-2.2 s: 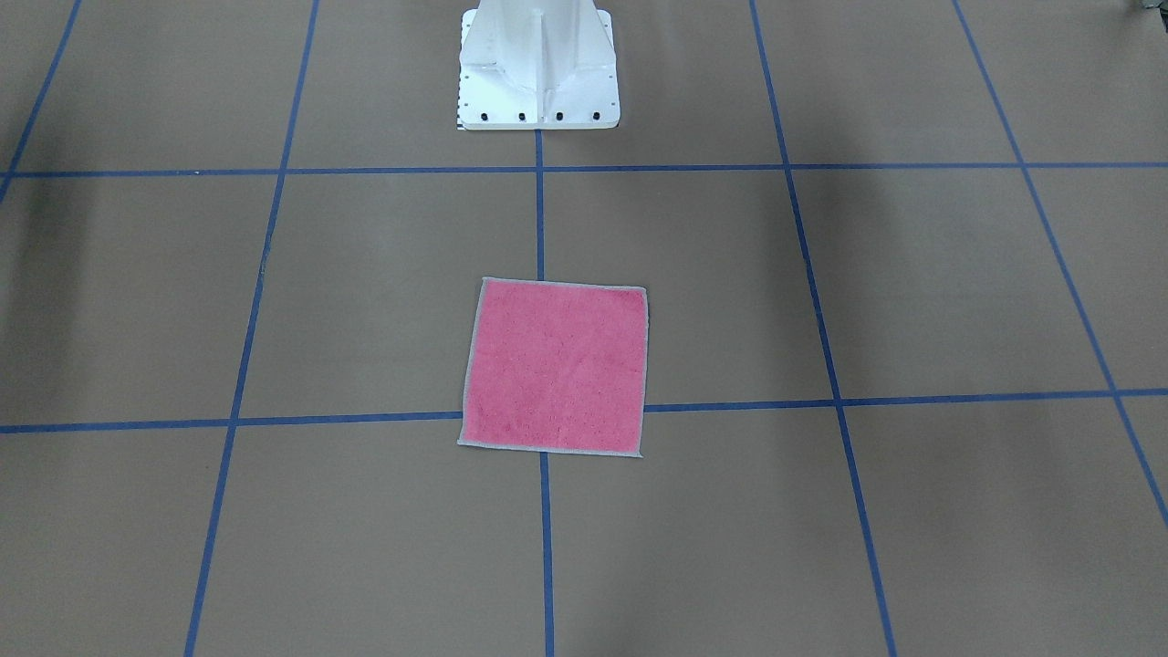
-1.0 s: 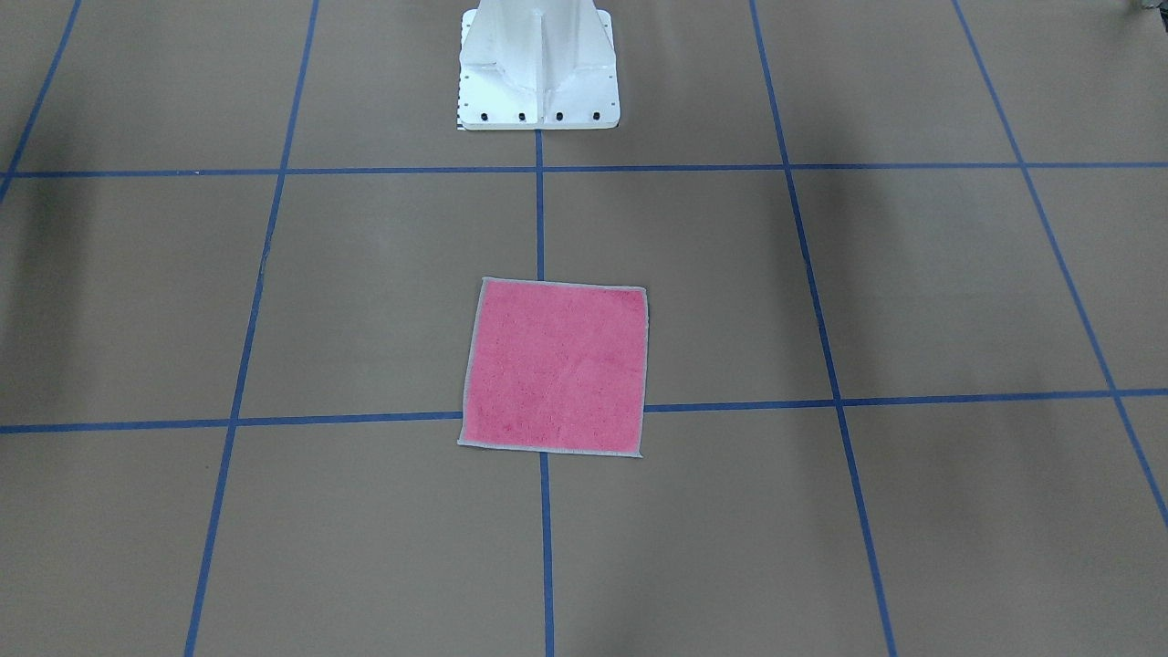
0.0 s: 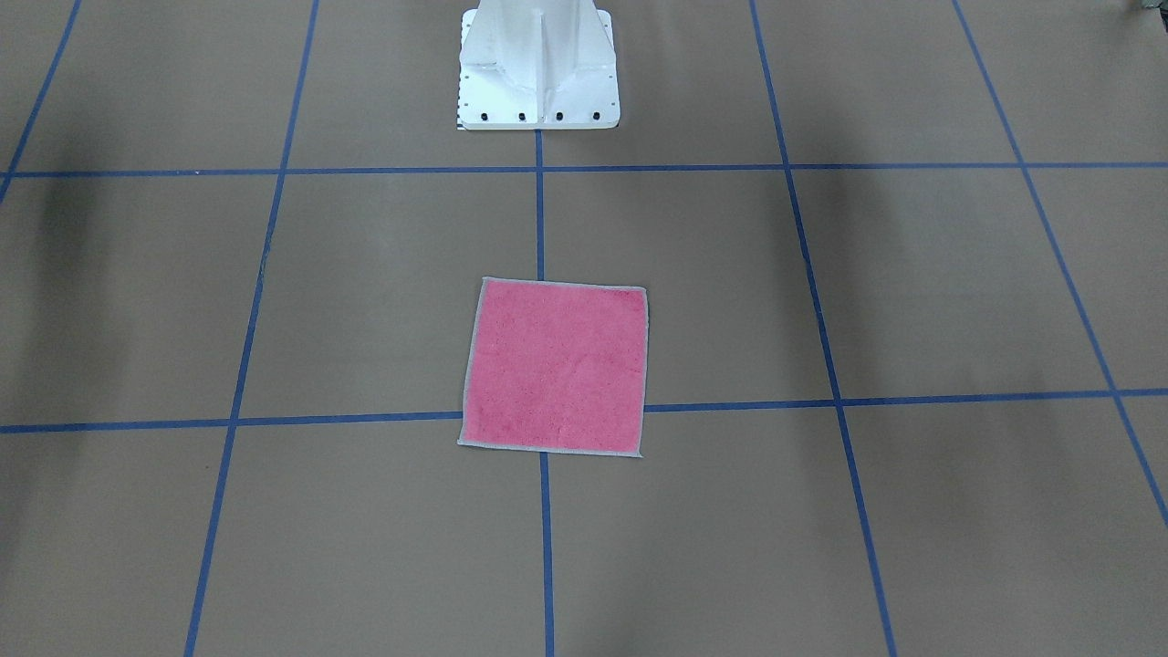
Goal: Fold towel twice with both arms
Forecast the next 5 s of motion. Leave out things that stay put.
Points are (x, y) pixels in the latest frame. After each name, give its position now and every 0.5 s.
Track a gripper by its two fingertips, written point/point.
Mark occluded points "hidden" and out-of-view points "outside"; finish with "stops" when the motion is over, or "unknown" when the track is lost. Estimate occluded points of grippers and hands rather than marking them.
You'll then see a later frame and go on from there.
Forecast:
robot's right gripper: outside (75, 283)/(9, 294) (199, 292)/(136, 297) (379, 281)/(323, 277) (483, 262)/(432, 255) (515, 276)/(469, 266) (513, 284)/(473, 275) (508, 285)/(474, 277) (508, 287)/(476, 279) (505, 286)/(482, 280) (498, 283)/(490, 281)

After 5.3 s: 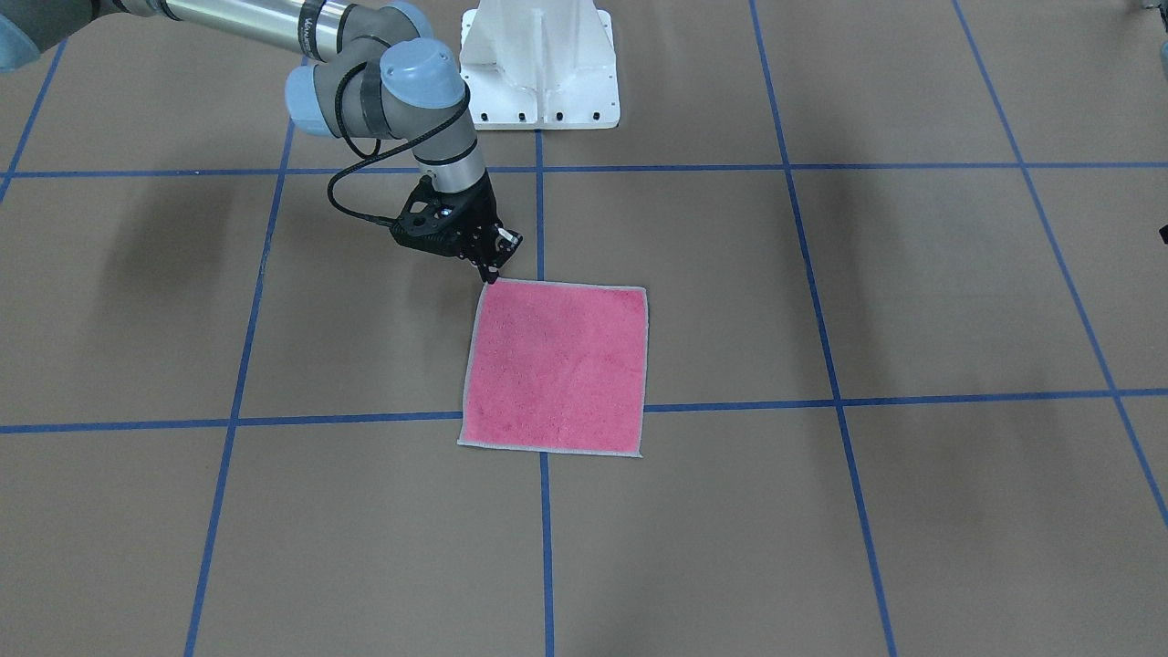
pink and grey towel: (557, 367) (548, 359) (540, 353) (532, 347) stops
robot's left gripper: outside/(1156, 234) outside/(1143, 251) (1075, 289)/(1023, 297) (896, 306)/(851, 321) (747, 292)/(703, 310) (673, 269)/(633, 286) (635, 253)/(600, 270) (626, 247)/(589, 266) (609, 256)/(585, 268) stops
robot's right gripper: (495, 282)/(492, 281) (482, 273)/(481, 273) (468, 261)/(467, 261) (457, 260)/(456, 260) stops

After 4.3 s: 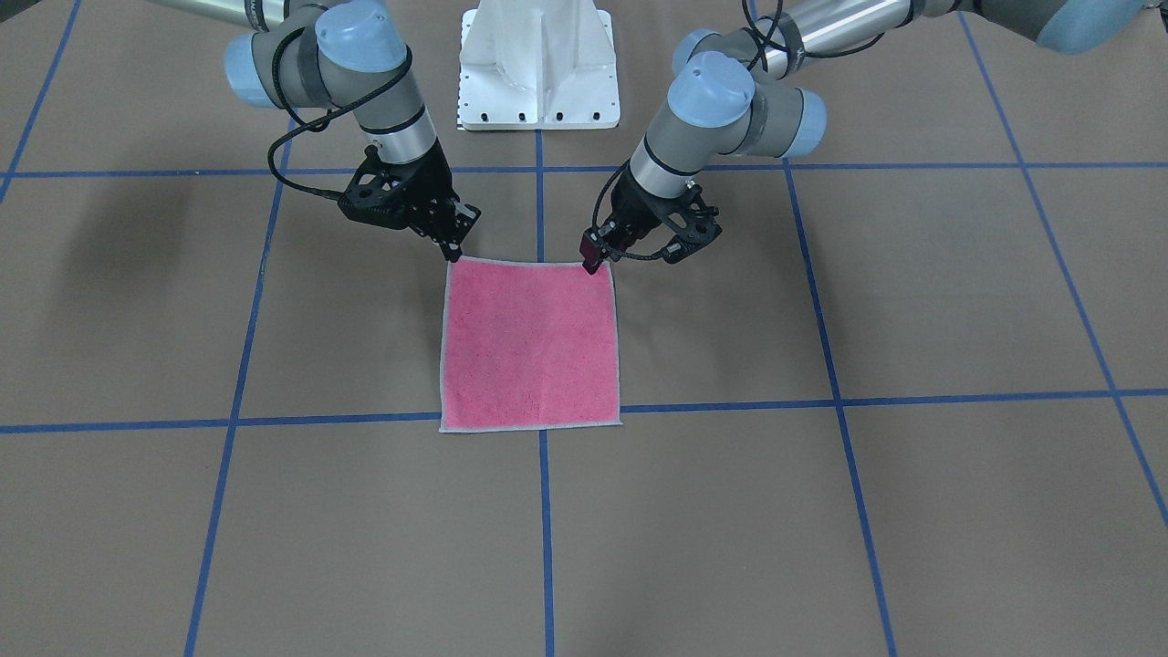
pink and grey towel: (529, 345) (529, 345) (529, 345) (529, 345) (529, 343) (531, 324) (533, 305) (532, 298) (531, 292) (530, 303) (530, 314)
robot's left gripper: (610, 257)/(587, 269) (611, 260)/(593, 270) (609, 261)/(595, 269) (604, 263)/(598, 267) (600, 260)/(600, 260) (592, 235)/(592, 235) (601, 215)/(601, 215) (604, 213)/(604, 213) (601, 214)/(601, 214) (606, 244)/(606, 244) (610, 281)/(610, 281)
robot's right gripper: (457, 260)/(456, 260) (456, 260)/(456, 260) (457, 260)/(456, 260) (457, 260)/(456, 260) (457, 260)/(456, 260) (457, 249)/(456, 249) (453, 230)/(452, 230) (458, 216)/(457, 216) (463, 207)/(462, 207) (452, 236)/(451, 236) (455, 272)/(454, 271)

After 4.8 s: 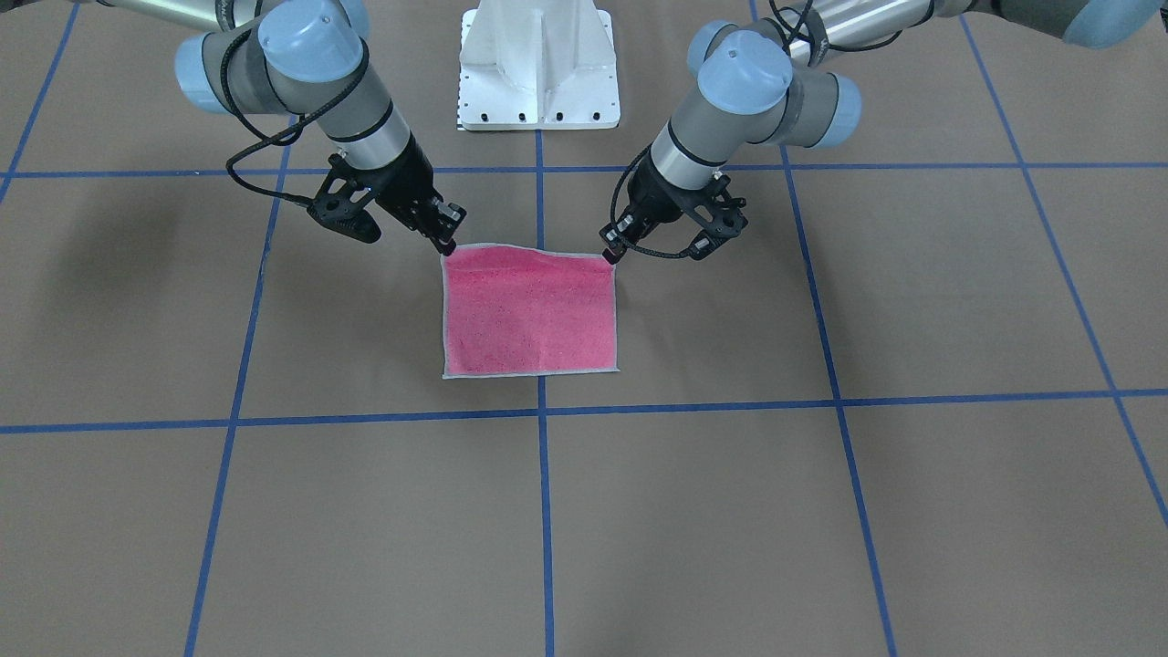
pink and grey towel: (529, 310) (530, 322) (531, 331) stops
robot's left gripper: (610, 270)/(610, 270) (610, 304)/(610, 304) (616, 318)/(616, 318) (619, 322)/(619, 322) (613, 343)/(613, 343) (614, 348)/(614, 348) (617, 348)/(617, 348) (618, 347)/(618, 347) (620, 345)/(615, 350) (635, 329)/(602, 357) (636, 319)/(607, 346)
robot's right gripper: (453, 262)/(452, 262) (453, 299)/(452, 299) (457, 330)/(457, 329) (459, 337)/(458, 337) (458, 339)/(457, 338) (457, 340)/(456, 339) (455, 344)/(454, 343) (456, 346)/(455, 345) (466, 352)/(444, 340) (478, 352)/(430, 326) (467, 355)/(419, 328)

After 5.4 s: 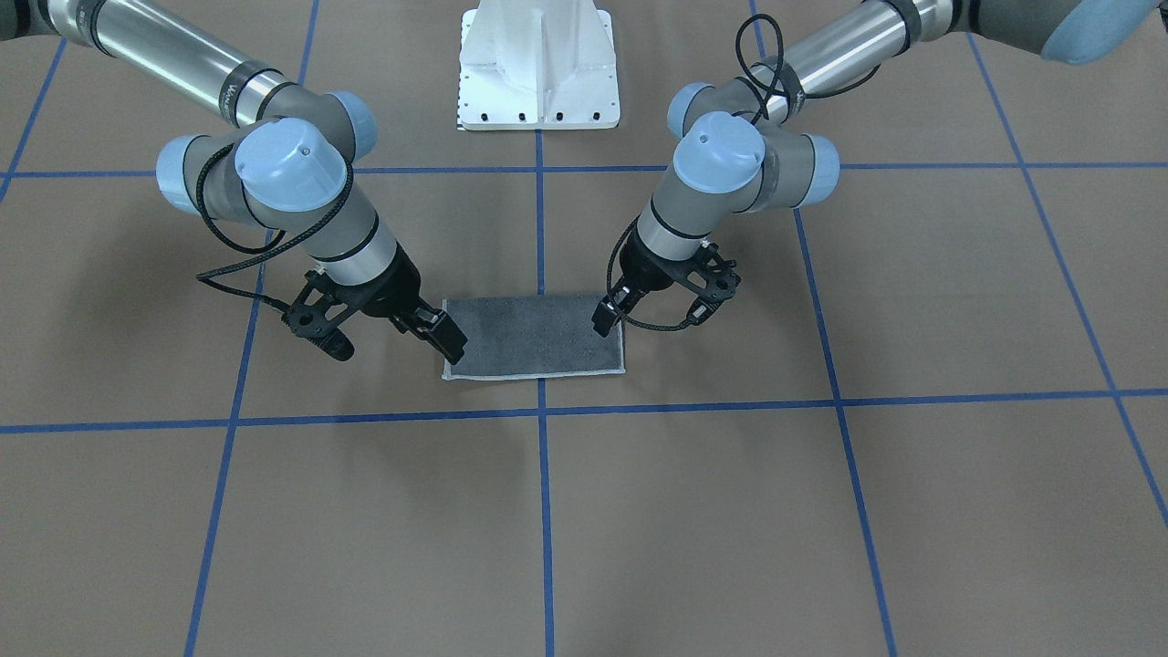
pink and grey towel: (533, 338) (533, 338) (533, 338) (533, 338) (533, 338) (533, 338) (533, 339) (533, 339) (545, 347) (555, 364) (562, 383)
robot's left gripper: (623, 307)/(600, 331) (614, 295)/(594, 316) (610, 283)/(590, 303) (607, 283)/(590, 300) (607, 286)/(593, 300) (607, 290)/(597, 299) (601, 294)/(601, 294) (603, 299)/(603, 299) (622, 324)/(622, 324) (630, 371)/(630, 371) (633, 416)/(633, 416)

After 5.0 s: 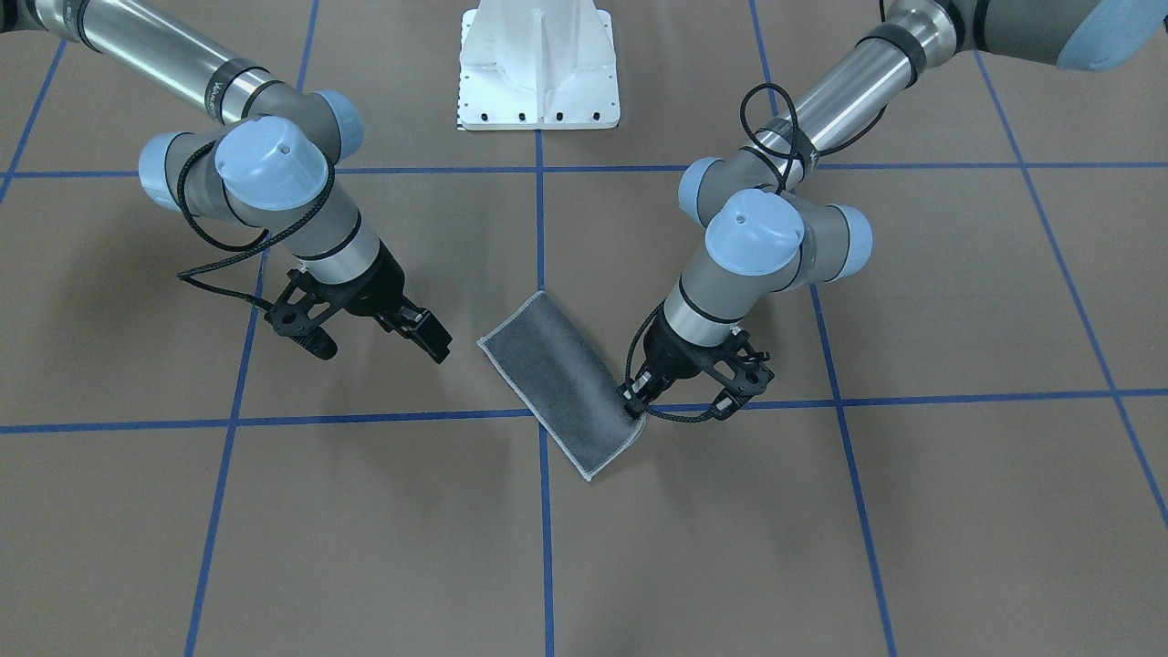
robot's left gripper: (633, 414)/(633, 414) (635, 437)/(613, 450) (655, 407)/(612, 431) (623, 343)/(595, 365) (584, 305)/(565, 319) (572, 294)/(554, 307) (568, 293)/(552, 305) (569, 296)/(553, 307) (568, 300)/(552, 311) (563, 306)/(553, 313) (548, 306)/(547, 306)
robot's right gripper: (443, 358)/(397, 330) (444, 356)/(397, 328) (443, 357)/(396, 329) (415, 370)/(368, 340) (392, 379)/(345, 349) stops

